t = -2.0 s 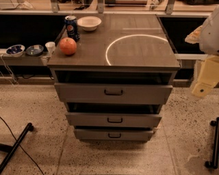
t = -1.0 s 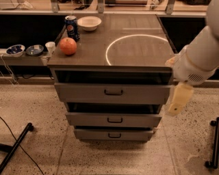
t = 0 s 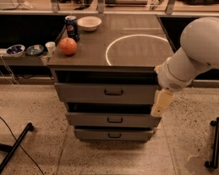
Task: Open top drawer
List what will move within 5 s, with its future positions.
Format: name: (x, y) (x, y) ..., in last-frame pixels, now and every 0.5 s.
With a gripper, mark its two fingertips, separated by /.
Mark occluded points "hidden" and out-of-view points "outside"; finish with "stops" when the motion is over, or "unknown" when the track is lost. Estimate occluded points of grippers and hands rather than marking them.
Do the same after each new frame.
grey drawer with black handle: (113, 89) (113, 89) (113, 89) (113, 89) (113, 89) (113, 89) (113, 89) (113, 90) (113, 91) (113, 93) (113, 94)
robot gripper: (155, 69)/(154, 115) (148, 71)/(145, 113) (143, 72)/(139, 112) (139, 76)/(137, 114) (137, 79)/(135, 115) (136, 80)/(135, 113) (136, 82)/(135, 109) (136, 84)/(136, 111) (134, 88)/(136, 117) (132, 94)/(136, 126) (129, 99)/(135, 135)

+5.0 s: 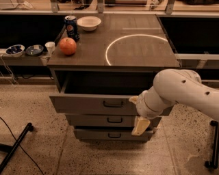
grey drawer with black handle: (113, 94) (113, 95) (113, 95) (113, 95) (113, 96) (113, 96) (113, 98) (113, 102) stops
robot gripper: (129, 99)/(135, 135) (130, 96)/(136, 133) (130, 92)/(135, 128) (129, 88)/(133, 122) (127, 89)/(132, 121) (126, 95)/(133, 129) (126, 100)/(135, 136) (131, 105)/(140, 144) (133, 103)/(142, 144) (135, 92)/(142, 129) (133, 90)/(137, 113)

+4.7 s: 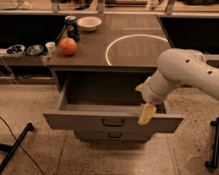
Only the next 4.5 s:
grey drawer with black handle: (113, 103) (113, 103) (113, 103) (113, 103) (113, 103) (113, 105) (113, 107) (113, 109) (113, 110) (113, 111)
robot gripper: (136, 89)/(141, 124) (132, 91)/(135, 108) (127, 95)/(129, 103) (123, 101)/(125, 105) (122, 107)/(124, 110) (122, 111)/(125, 115) (121, 113)/(124, 117) (122, 114)/(125, 118) (126, 110)/(128, 114) (129, 106)/(132, 110)

